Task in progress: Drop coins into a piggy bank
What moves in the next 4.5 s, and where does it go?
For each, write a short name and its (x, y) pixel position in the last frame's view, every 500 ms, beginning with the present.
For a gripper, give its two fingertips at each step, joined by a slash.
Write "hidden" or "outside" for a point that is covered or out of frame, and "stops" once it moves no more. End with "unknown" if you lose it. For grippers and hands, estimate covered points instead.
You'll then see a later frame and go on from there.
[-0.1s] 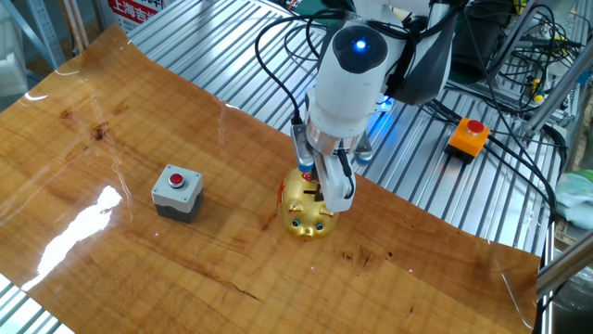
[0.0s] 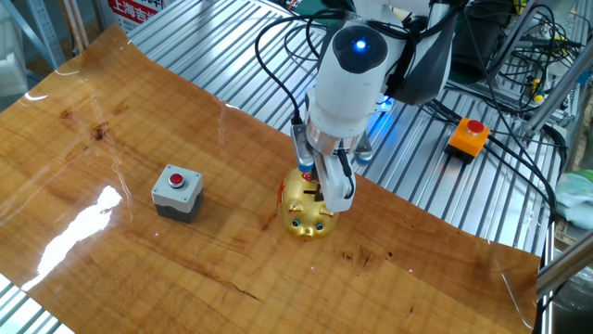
gripper: (316, 190)/(316, 190) (316, 190)/(316, 190) (312, 172)/(321, 208) (310, 166)/(326, 202) (306, 165)/(327, 199) (306, 165)/(327, 199) (306, 165)/(327, 199) (306, 171)/(318, 189) (292, 176)/(292, 176) (263, 174)/(263, 174)

